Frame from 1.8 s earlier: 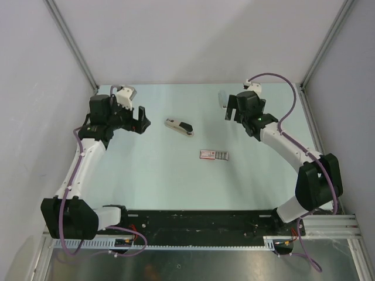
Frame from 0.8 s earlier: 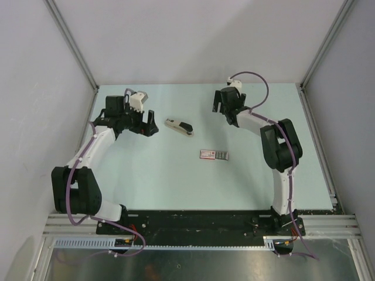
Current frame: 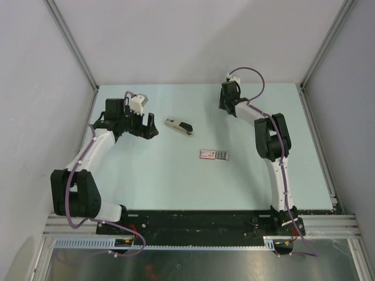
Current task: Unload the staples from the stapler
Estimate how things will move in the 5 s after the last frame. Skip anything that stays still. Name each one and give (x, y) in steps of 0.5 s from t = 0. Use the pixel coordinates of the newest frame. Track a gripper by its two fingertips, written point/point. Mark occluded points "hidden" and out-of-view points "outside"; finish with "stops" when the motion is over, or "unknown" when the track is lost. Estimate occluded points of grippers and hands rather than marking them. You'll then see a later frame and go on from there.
light blue and white stapler: hidden hidden hidden (193, 154) hidden (201, 155) (197, 154) (188, 154) (187, 154) (190, 154) (190, 155)
robot's left gripper: (143, 127)/(158, 132) (140, 132)/(156, 138) (137, 136)/(153, 143) (135, 138)/(151, 145) (134, 139)/(151, 146) (135, 139)/(151, 146) (135, 136)/(151, 143) (135, 136)/(152, 144) (140, 140)/(155, 147) (168, 150)/(177, 161) (178, 149)/(184, 158)
robot's right gripper: (224, 105)/(230, 105) (221, 106)/(226, 106) (202, 124)/(207, 124) (188, 143)/(188, 143) (195, 152)/(206, 150) (198, 151)/(209, 151) (196, 155)/(206, 154) (185, 159)/(195, 157) (186, 159)/(197, 158) (192, 151)/(202, 151) (210, 153)/(219, 154)

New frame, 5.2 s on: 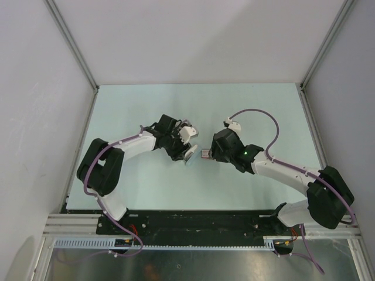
light blue and white stapler: (190, 155) (192, 156) (178, 142) (153, 138) (151, 139) (151, 139) (153, 138) (154, 138) (154, 143) (157, 150) (159, 154)
robot's left gripper: (179, 151)/(184, 158) (183, 156)/(183, 156) (168, 145)/(168, 145) (145, 144)/(145, 144) (144, 150)/(144, 150) (142, 147)/(142, 147) (145, 147)/(145, 147) (145, 147)/(145, 147) (142, 151)/(142, 151) stops
robot's right gripper: (210, 153)/(219, 154) (210, 152)/(218, 154) (196, 150)/(206, 152) (164, 154)/(173, 155) (144, 149)/(153, 147) (148, 154)/(158, 153) (148, 148)/(154, 148) (150, 149)/(153, 149) (153, 158)/(157, 158) (158, 167)/(161, 166) (161, 172)/(165, 171)

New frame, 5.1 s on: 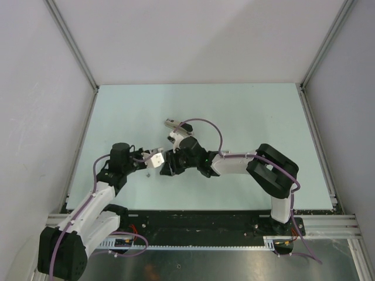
light blue and white stapler: (159, 155) (163, 145) (163, 146) hidden hidden (158, 146) stops
red and white staple box: hidden hidden hidden (217, 156) (217, 156) (217, 156) (217, 156) (217, 156) (217, 158) (220, 167) (220, 171)
robot's left gripper: (145, 153)/(145, 153) (156, 157)/(159, 163) (132, 116)/(147, 123) (129, 120)/(143, 122) (125, 122)/(139, 121) (125, 125)/(139, 125) (129, 126)/(144, 127) (135, 126)/(149, 129) (135, 127)/(150, 129) stops
robot's right gripper: (161, 172)/(165, 170) (161, 155)/(165, 154) (163, 155)/(168, 153) (162, 156)/(167, 154) (157, 156)/(167, 152) (176, 151)/(188, 146) (202, 144)/(212, 141) (214, 145)/(220, 145) (217, 152)/(223, 152) (218, 164)/(226, 164) (191, 133)/(205, 129)

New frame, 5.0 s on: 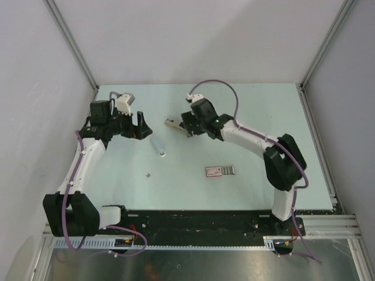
beige and black stapler: (179, 127) (179, 127) (180, 126) (186, 130) (196, 131) (192, 125) (190, 126) (190, 127) (189, 126) (190, 127) (192, 132)
robot's left gripper: (136, 127)/(152, 131) (136, 129)/(151, 133) (136, 129)/(151, 133) (151, 132)/(165, 140) (169, 138)/(182, 146) (177, 139)/(187, 146) (182, 139)/(190, 145) (183, 139)/(190, 144) (184, 141)/(186, 143) (180, 141)/(181, 142) (176, 139)/(177, 140)
robot's right gripper: (188, 131)/(201, 126) (181, 129)/(191, 121) (183, 130)/(187, 127) (192, 137)/(196, 136) (195, 136)/(200, 137) (193, 129)/(197, 130) (191, 131)/(195, 132) (189, 134)/(193, 135) (190, 132)/(194, 133) (191, 136)/(195, 137) (197, 147)/(201, 147)

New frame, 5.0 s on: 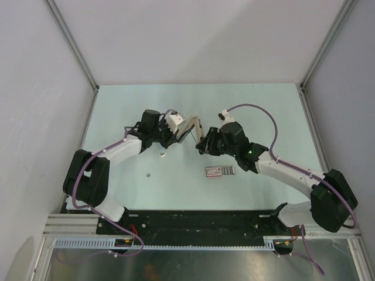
beige and black stapler: (192, 132) (195, 140) (198, 145) (200, 145) (203, 134) (207, 129) (210, 132) (203, 125) hidden hidden hidden
robot's left gripper: (176, 139)/(177, 140) (174, 143)/(175, 144) (172, 141)/(172, 142) (174, 136)/(174, 137) (193, 139)/(194, 141) (194, 144)/(198, 154) (162, 123)/(172, 134) (156, 129)/(166, 139) (150, 128)/(161, 137) stops
robot's right gripper: (197, 147)/(202, 147) (205, 156)/(209, 156) (211, 160)/(216, 160) (215, 162)/(219, 161) (210, 143)/(214, 143) (203, 129)/(208, 130) (209, 131)/(213, 131) (199, 121)/(205, 120) (194, 125)/(199, 124) (195, 141)/(200, 141) (185, 140)/(199, 138)

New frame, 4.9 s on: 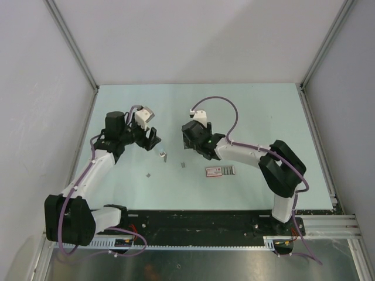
long grey staple strip: (165, 158) (165, 158) hidden hidden hidden hidden hidden hidden (173, 182) hidden hidden
robot's left gripper: (149, 129)/(160, 139) (145, 131)/(156, 139) (142, 131)/(153, 139) (141, 130)/(153, 138) (142, 130)/(153, 138) (142, 132)/(154, 140) (142, 133)/(153, 141) (142, 132)/(153, 140) (166, 147)/(171, 161) (175, 170)/(173, 184) (174, 174)/(172, 184)
robot's right gripper: (188, 141)/(203, 139) (168, 155)/(182, 150) (161, 158)/(172, 154) (169, 159)/(172, 158) (177, 163)/(177, 162) (171, 173)/(172, 172) (174, 185)/(176, 180) (176, 184)/(181, 176) (191, 161)/(198, 157) (209, 146)/(216, 145) (210, 147)/(215, 145)

